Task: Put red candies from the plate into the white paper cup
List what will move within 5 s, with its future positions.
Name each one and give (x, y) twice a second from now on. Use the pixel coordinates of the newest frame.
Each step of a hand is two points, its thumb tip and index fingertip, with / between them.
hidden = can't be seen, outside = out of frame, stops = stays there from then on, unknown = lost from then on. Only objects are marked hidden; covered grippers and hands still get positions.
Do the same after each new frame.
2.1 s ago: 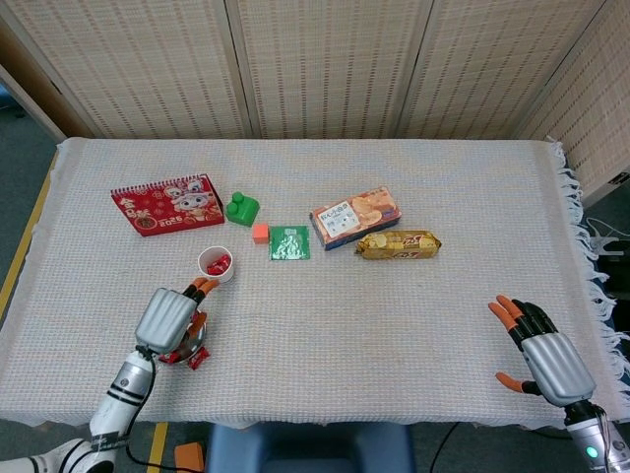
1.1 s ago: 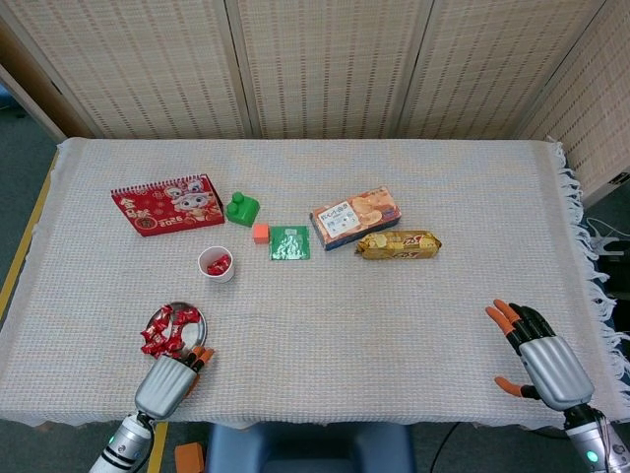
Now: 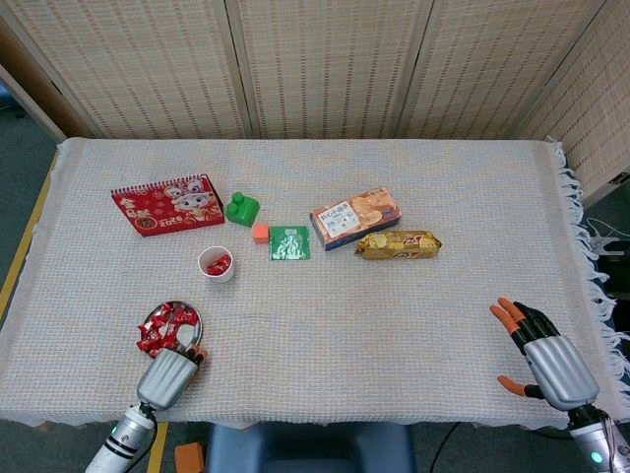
red wrapped candy: (151, 345) (151, 345) (151, 345) (151, 345) (151, 345) hidden hidden hidden hidden hidden (167, 350)
left robot hand: (198, 364)/(207, 354) (201, 357)/(209, 342) (233, 292)/(239, 275) (233, 265)/(240, 248) (229, 259)/(239, 238) (183, 333)/(195, 290) (172, 356)/(186, 311) (167, 354)/(182, 312) (167, 348)/(176, 324) (169, 348)/(175, 332) (173, 348)/(180, 331)

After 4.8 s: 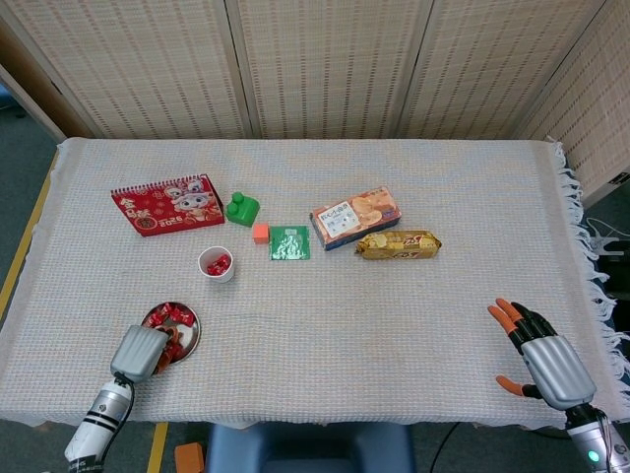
red wrapped candy: (172, 343) (178, 334) (187, 317) (206, 284) (222, 260) stops
red wrapped candy: (156, 325) hidden hidden hidden hidden (209, 266) stops
left robot hand: (171, 352)/(177, 335) (176, 341)/(184, 325) (186, 321)/(194, 304) (206, 288)/(213, 270) (220, 264)/(227, 246) (218, 265)/(229, 236) (214, 283)/(226, 249) (188, 321)/(203, 283) (163, 355)/(180, 316) (164, 351)/(175, 327) (166, 351)/(172, 333)

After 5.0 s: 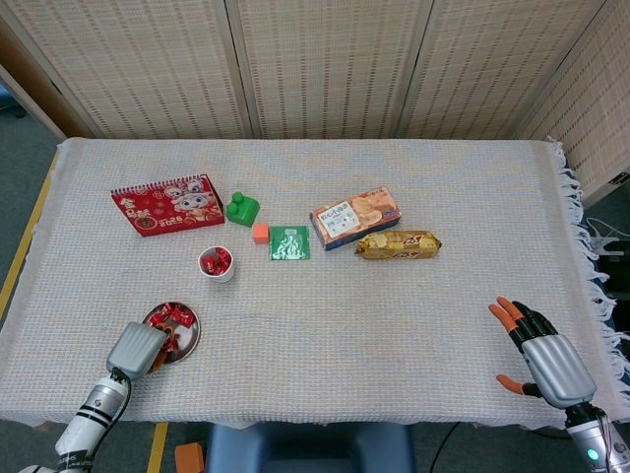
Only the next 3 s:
red wrapped candy: (169, 344) (178, 329) (202, 292) (221, 263) (221, 258) (218, 260) (217, 260)
left robot hand: (166, 351)/(172, 333) (178, 336)/(183, 318) (204, 301)/(208, 280) (222, 270)/(226, 250) (223, 264)/(231, 240) (210, 286)/(222, 252) (191, 318)/(204, 276)

